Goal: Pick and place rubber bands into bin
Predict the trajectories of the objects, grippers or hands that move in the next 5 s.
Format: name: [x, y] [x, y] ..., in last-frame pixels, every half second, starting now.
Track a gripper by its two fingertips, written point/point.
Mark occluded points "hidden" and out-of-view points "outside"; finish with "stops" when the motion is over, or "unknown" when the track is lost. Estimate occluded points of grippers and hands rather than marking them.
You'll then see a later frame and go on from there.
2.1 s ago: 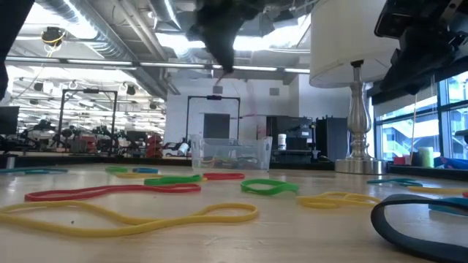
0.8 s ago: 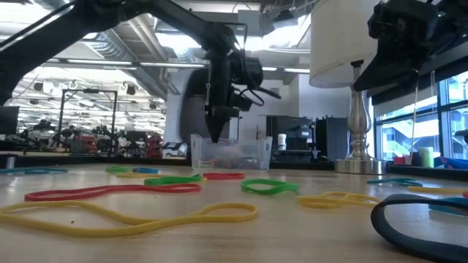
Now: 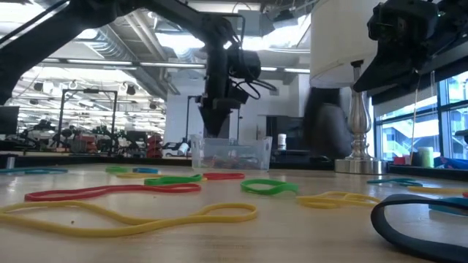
teal rubber band: [395, 182] [395, 182] [395, 182] [395, 182] [395, 182] [385, 178] [376, 173] [349, 168] [296, 162] [244, 155] [233, 160]
robot's left gripper: [210, 134]/[215, 136] [230, 95]/[233, 94] [237, 89]/[237, 89] [203, 66]/[203, 66] [145, 77]/[145, 77] [127, 61]/[126, 61] [119, 48]/[119, 48] [116, 52]/[116, 52] [123, 58]/[123, 58] [121, 61]/[121, 61] [121, 62]/[120, 62]
robot's right gripper: [354, 89]/[354, 90] [354, 89]/[354, 89] [360, 89]/[360, 90] [363, 84]/[363, 84] [375, 109]/[376, 109] [389, 159]/[406, 155] [398, 194]/[407, 191] [320, 122]/[321, 122] [238, 68]/[238, 68] [228, 134]/[228, 134] [224, 144]/[231, 144]

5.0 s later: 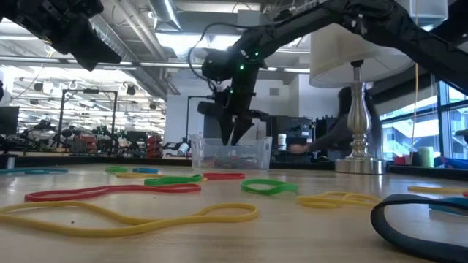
long teal rubber band: [33, 171] [33, 171] [33, 171] [33, 171] [33, 171] [33, 171] [33, 171] [33, 170] [39, 169] [79, 154] [157, 110]
robot's left gripper: [121, 62]/[120, 62] [119, 64]/[119, 64] [120, 67]/[120, 67] [142, 79]/[142, 79] [161, 84]/[161, 84] [134, 105]/[137, 102] [60, 135]/[66, 138] [20, 165]/[25, 173] [22, 175]/[24, 176] [81, 139]/[82, 139] [165, 83]/[165, 83]
robot's right gripper: [224, 144]/[231, 144] [216, 92]/[223, 95] [255, 83]/[256, 83] [330, 88]/[330, 89] [351, 103]/[351, 103] [349, 105]/[349, 105] [352, 107]/[352, 108] [354, 107]/[354, 107] [353, 106]/[353, 107] [353, 106]/[353, 106] [350, 103]/[350, 103]

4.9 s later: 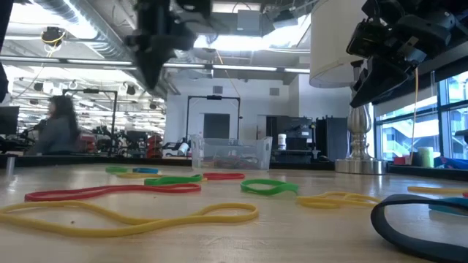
long teal rubber band: [145, 114] [198, 115] [220, 144] [218, 158] stops
blue rubber band: [450, 206] [450, 206] [450, 206] [450, 206] [450, 206] [450, 206] [450, 206] [450, 206] [450, 206] [450, 206] [350, 137]
robot's left gripper: [150, 90]/[150, 90] [215, 93]/[215, 93] [208, 131]/[208, 131] [203, 134]/[207, 136] [211, 114]/[214, 114] [248, 99]/[248, 99] [192, 98]/[192, 98] [135, 57]/[135, 57] [122, 54]/[122, 54] [120, 53]/[119, 53] [123, 55]/[123, 55]
robot's right gripper: [352, 104]/[351, 105] [343, 104]/[343, 104] [340, 104]/[340, 105] [340, 105]/[340, 105] [344, 107]/[344, 107] [345, 105]/[345, 105] [338, 73]/[338, 73] [366, 96]/[367, 96] [465, 146]/outside outside [361, 121]/[361, 121]

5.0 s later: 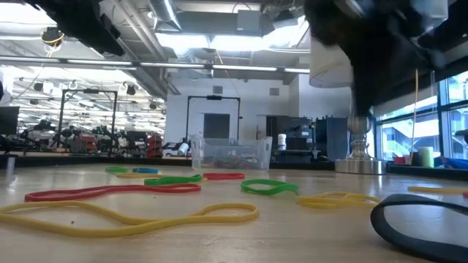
blue rubber band: [350, 137] [234, 89] [208, 127] [212, 137] [215, 147] [218, 157] stops
yellow rubber band: [139, 175] [139, 175] [139, 175] [139, 175] [139, 175] [139, 175] [139, 175] [145, 166] [154, 150] [164, 134] [224, 108]
robot's left gripper: [123, 55]/[123, 55] [135, 64]/[135, 64] [140, 70]/[140, 70] [140, 72]/[140, 72] [136, 72]/[136, 72] [126, 75]/[126, 75] [152, 82]/[147, 78] [176, 138]/[167, 139] [166, 187]/[164, 188] [184, 112]/[184, 112] [238, 77]/[238, 77]
robot's right gripper: [361, 121]/[361, 121] [235, 70]/[235, 70] [214, 106]/[214, 106] [213, 133]/[215, 133] [217, 124]/[223, 124] [222, 79]/[223, 80] [302, 85]/[302, 86] [367, 93]/[367, 93] [396, 99]/[396, 100] [395, 91]/[394, 92] [377, 92]/[376, 93]

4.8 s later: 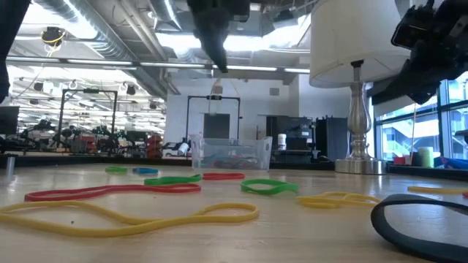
yellow rubber band: [216, 94] [237, 130] [233, 153] [232, 155] stops
red rubber band: [466, 195] [466, 195] [466, 195] [466, 195] [466, 195] [466, 195] [466, 195] [466, 195] hidden hidden [284, 93]
robot's left gripper: [225, 74]/[225, 74] [243, 110]/[243, 110] [234, 144]/[234, 144] [228, 117]/[229, 119] [233, 65]/[234, 63] [214, 77]/[214, 77] [167, 63]/[167, 63] [143, 62]/[143, 62] [136, 69]/[136, 69] [135, 61]/[135, 60] [137, 63]/[137, 63]
robot's right gripper: [387, 92]/[386, 93] [374, 93]/[374, 94] [369, 96]/[369, 97] [368, 95]/[368, 96] [368, 94]/[368, 95] [359, 77]/[359, 77] [408, 113]/[408, 113] outside outside [441, 162]/[441, 162] [287, 48]/[288, 48]

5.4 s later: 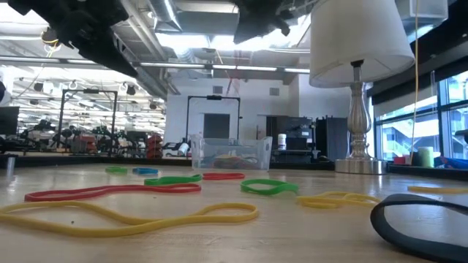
red rubber band: [233, 70] [232, 132] [233, 141] [234, 149] [235, 157] stops
small blue rubber band: [145, 171] [145, 171] [145, 171] [145, 171] [145, 171] [145, 171] [145, 171] [179, 130] [217, 106] [240, 127] [246, 147]
robot's left gripper: [137, 77]/[137, 77] [139, 82]/[139, 82] [138, 83]/[138, 83] [133, 82]/[133, 82] [126, 85]/[126, 85] [145, 121]/[142, 120] [144, 167]/[143, 169] [164, 147]/[164, 147] [223, 85]/[223, 85] [236, 128]/[237, 128] [242, 138]/[246, 137]
robot's right gripper: [234, 44]/[234, 44] [228, 107]/[228, 107] [243, 140]/[249, 140] [237, 91]/[247, 95] [273, 72]/[277, 77] [341, 96]/[342, 100] [370, 94]/[369, 97] [383, 99]/[382, 101] [377, 100]/[375, 102] [376, 101]/[375, 103] [370, 103]/[370, 105]

